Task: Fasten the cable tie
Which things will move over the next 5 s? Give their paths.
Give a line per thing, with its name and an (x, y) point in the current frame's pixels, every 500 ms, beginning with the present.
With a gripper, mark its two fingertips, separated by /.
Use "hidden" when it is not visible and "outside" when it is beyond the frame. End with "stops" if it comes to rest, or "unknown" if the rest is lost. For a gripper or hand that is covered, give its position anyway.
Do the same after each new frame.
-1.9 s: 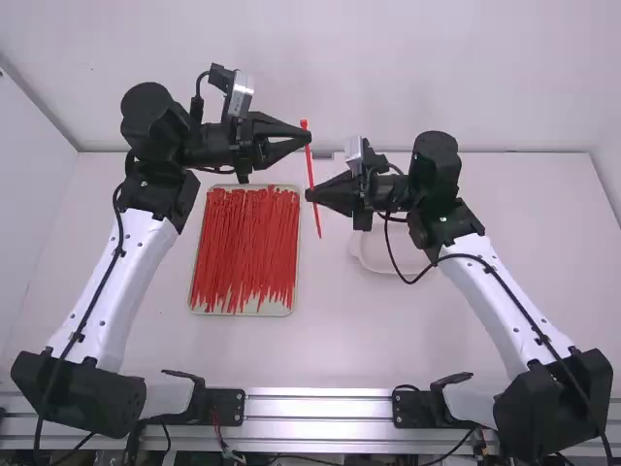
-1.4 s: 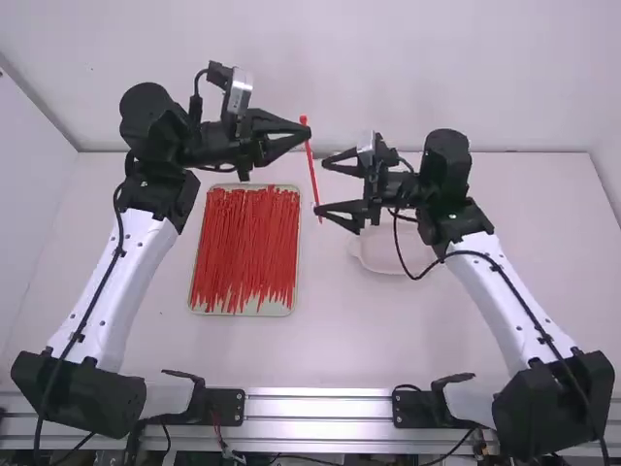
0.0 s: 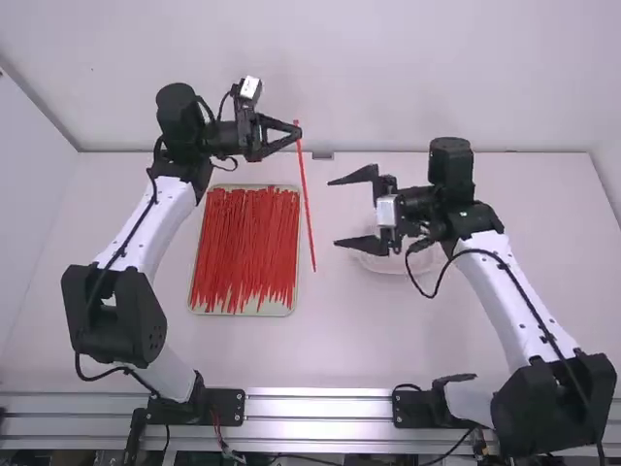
robot's left gripper: (300, 131)/(300, 131) (299, 133)/(299, 132) (299, 135)/(299, 135) (301, 136)/(301, 136) (301, 136)/(301, 136) (301, 137)/(301, 137) (303, 139)/(303, 139) (302, 144)/(302, 144) stops
robot's right gripper: (334, 241)/(329, 186) (322, 249)/(316, 207) (317, 247)/(314, 215) (317, 240)/(314, 220) (313, 236)/(313, 232) (313, 234)/(313, 234) (308, 237)/(308, 237) (307, 234)/(307, 232) (308, 237)/(307, 230) (308, 236)/(307, 230) (308, 232)/(308, 232)

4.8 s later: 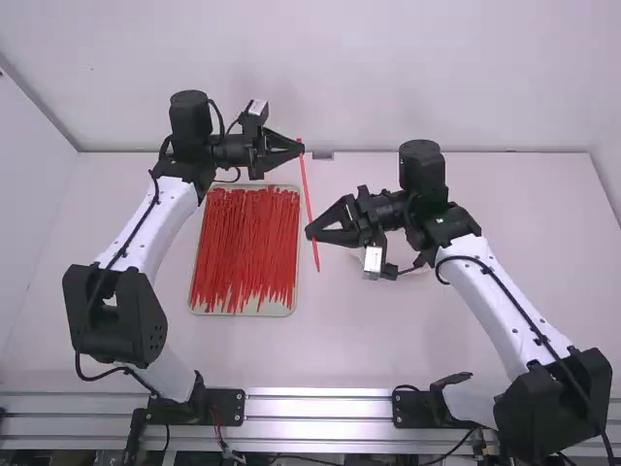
red cable tie: (309, 204) (307, 191) (305, 181) (301, 176) (301, 174) (302, 173) (305, 171) (307, 169) stops
robot's right gripper: (308, 234)/(307, 231) (301, 231)/(301, 231) (304, 218)/(304, 218) (300, 204)/(300, 204) (302, 192)/(302, 192) (302, 194)/(302, 194) (305, 189)/(305, 189) (305, 187)/(305, 187) (305, 183)/(305, 183) (305, 180)/(305, 180) (302, 175)/(302, 175)

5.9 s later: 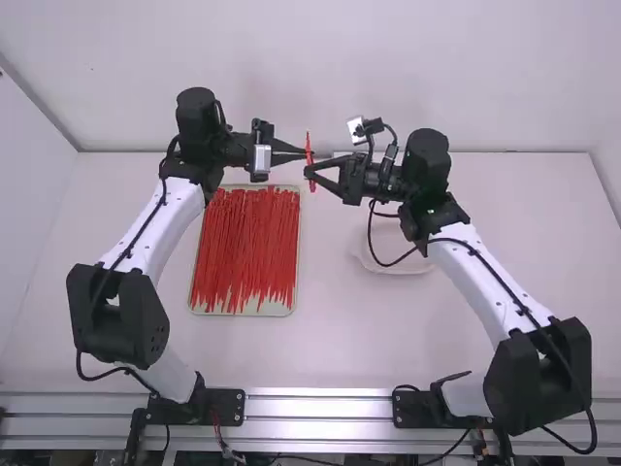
red cable tie: (310, 164) (312, 164) (310, 167) (312, 172) (320, 177) (321, 179) (321, 179) (321, 180) (321, 182) (320, 186) (321, 191)
robot's left gripper: (313, 155)/(313, 155) (314, 157)/(314, 157) (313, 159)/(313, 159) (319, 164)/(319, 164) (325, 168)/(325, 168) (325, 169)/(325, 169) (326, 170)/(326, 170) (326, 171)/(326, 171) (326, 173)/(326, 173) (325, 191)/(325, 191) (324, 213)/(324, 213)
robot's right gripper: (308, 168)/(308, 168) (313, 164)/(313, 163) (319, 166)/(321, 162) (323, 163)/(327, 154) (326, 154)/(326, 154) (321, 155)/(321, 155) (315, 159)/(317, 156) (316, 157)/(316, 157) stops

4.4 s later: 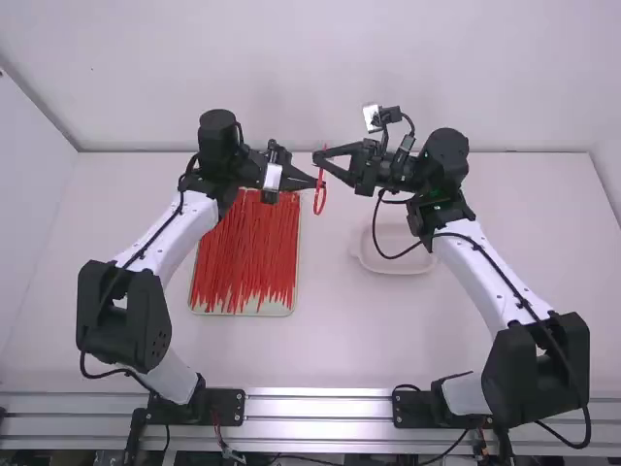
robot's left gripper: (325, 187)/(325, 187) (324, 209)/(324, 209) (323, 217)/(323, 217) (324, 214)/(324, 214) (323, 215)/(323, 215) (323, 216)/(323, 216) (323, 217)/(323, 217) (323, 217)/(323, 217) (323, 217)/(323, 217) (322, 220)/(322, 220) (323, 204)/(323, 204)
robot's right gripper: (316, 154)/(316, 154) (317, 153)/(317, 153) (316, 154)/(316, 154) (317, 152)/(317, 152) (317, 152)/(317, 152) (319, 151)/(319, 151) (320, 150)/(320, 150) (321, 149)/(321, 149) (322, 148)/(322, 148) (318, 150)/(325, 142) (333, 173)/(345, 166)

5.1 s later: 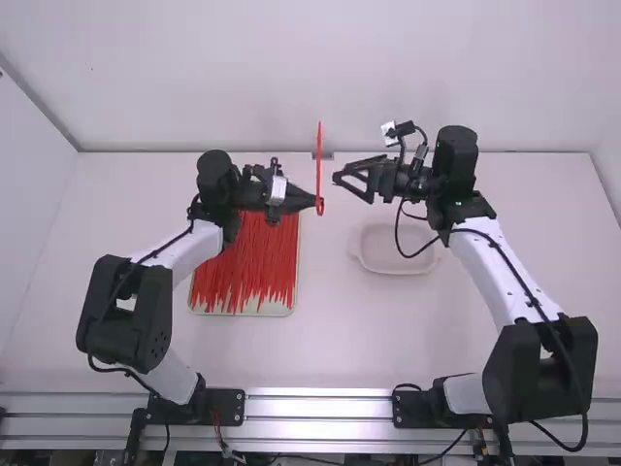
red cable tie: (319, 176) (317, 163) (316, 163) (319, 164) (355, 165) (382, 189) (391, 211) (391, 234) (385, 244) stops
robot's left gripper: (322, 200)/(322, 200) (322, 192)/(322, 192) (322, 192)/(322, 192) (322, 190)/(322, 194) (321, 168)/(322, 209) (305, 171)/(315, 200) (295, 185)/(312, 207) (293, 190)/(311, 211) (292, 193)/(310, 213) (274, 196)/(298, 215) (267, 199)/(293, 220)
robot's right gripper: (334, 177)/(345, 167) (314, 189)/(321, 162) (310, 179)/(312, 171) (317, 171)/(317, 171) (351, 170)/(351, 170) (375, 190)/(375, 190) (389, 214)/(389, 214) (387, 230)/(391, 230) (376, 231)/(408, 237) (372, 230)/(408, 232) (373, 242)/(413, 242)

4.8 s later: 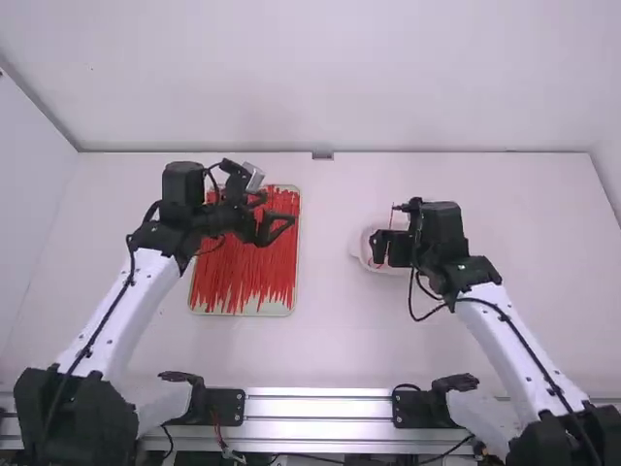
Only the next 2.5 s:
robot's left gripper: (269, 198)/(294, 219) (246, 190)/(273, 206) (227, 207)/(249, 216) (208, 247)/(218, 249) (208, 273)/(208, 273) (204, 268)/(204, 268)
robot's right gripper: (372, 239)/(411, 239) (398, 236)/(434, 237) (435, 240)/(460, 241) (436, 275)/(445, 276) (444, 271)/(444, 271) (449, 266)/(449, 266)

